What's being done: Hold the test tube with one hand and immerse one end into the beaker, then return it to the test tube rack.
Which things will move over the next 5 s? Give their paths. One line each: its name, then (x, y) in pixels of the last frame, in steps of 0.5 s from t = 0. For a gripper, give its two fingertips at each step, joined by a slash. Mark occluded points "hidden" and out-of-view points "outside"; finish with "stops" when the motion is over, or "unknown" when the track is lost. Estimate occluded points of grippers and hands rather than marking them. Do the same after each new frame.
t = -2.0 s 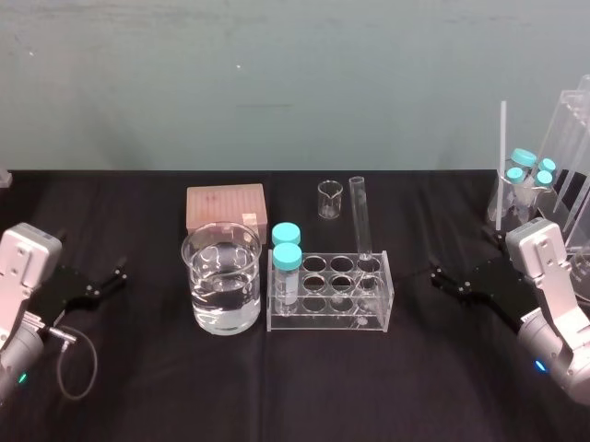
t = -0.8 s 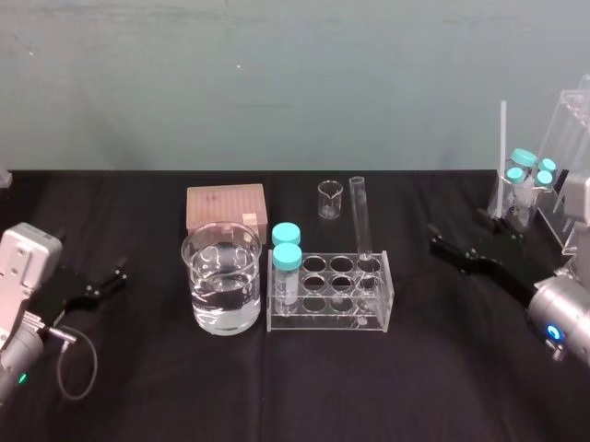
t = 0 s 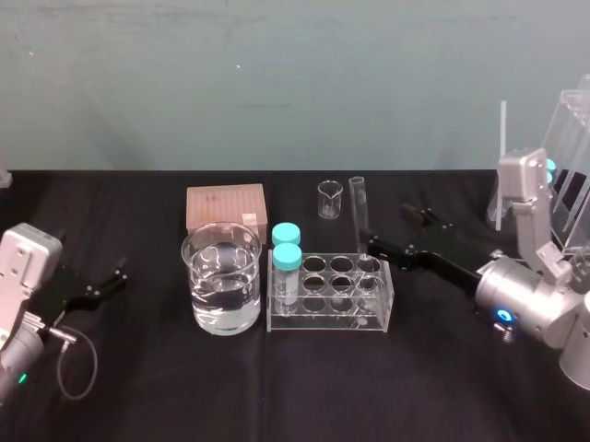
glass test tube: (362, 236) (362, 236) (362, 236) (362, 236) (365, 234) (368, 229) (371, 224) (373, 218) (391, 193) (409, 168) (414, 160)
robot's right gripper: (359, 228)/(399, 208) (337, 224)/(374, 203) (332, 224)/(369, 203) (337, 220)/(364, 205) (348, 216)/(358, 210) (349, 216)/(358, 211) (355, 208)/(364, 203) (358, 194)/(367, 189) (370, 154)/(380, 148) (401, 129)/(412, 124) (401, 134)/(411, 129)

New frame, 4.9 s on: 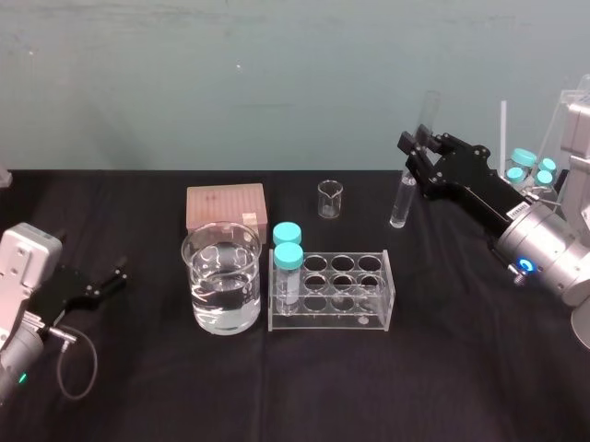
glass test tube: (415, 159) (410, 163) (407, 165) (382, 146) (348, 138) (270, 167) (235, 191) (229, 211) (223, 221) stops
robot's right gripper: (402, 134)/(412, 129) (397, 137)/(407, 132) (394, 139)/(404, 134) (393, 142)/(403, 137) (325, 98)/(335, 91) (230, 133)/(238, 123) (211, 172)/(218, 163) (208, 189)/(216, 180) (203, 196)/(210, 188) stops

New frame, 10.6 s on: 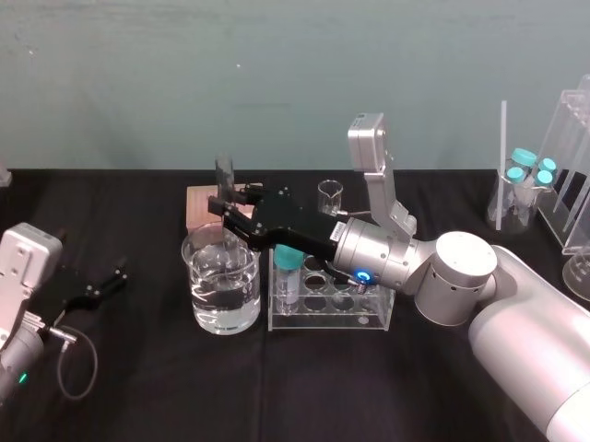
glass test tube: (228, 221) (234, 174) (264, 134) (384, 121) (397, 169) (386, 191) (381, 202) (379, 207) (376, 212) (372, 219) (368, 226)
robot's right gripper: (208, 199)/(215, 191) (206, 187)/(214, 179) (237, 90)/(245, 80) (371, 95)/(381, 88) (385, 148)/(395, 143) (371, 167)/(381, 162) (364, 178)/(374, 172) (364, 182)/(374, 177) (361, 188)/(371, 183) (356, 198)/(365, 193) (352, 203)/(361, 198)

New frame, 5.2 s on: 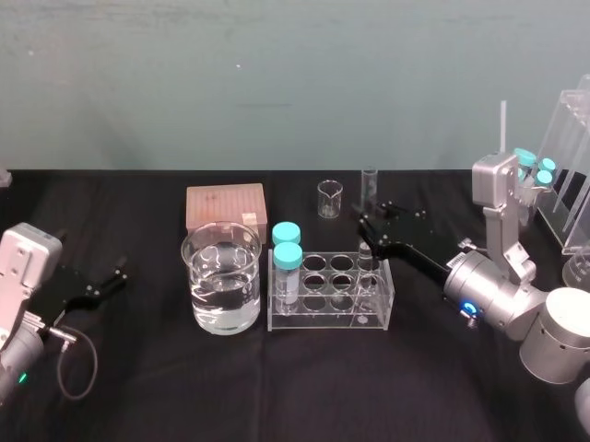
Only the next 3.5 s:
robot's right gripper: (351, 206)/(360, 201) (348, 210)/(357, 205) (348, 214)/(357, 209) (347, 214)/(358, 208) (337, 219)/(365, 202) (371, 166)/(414, 146) (438, 198)/(486, 193) (422, 223)/(469, 217)

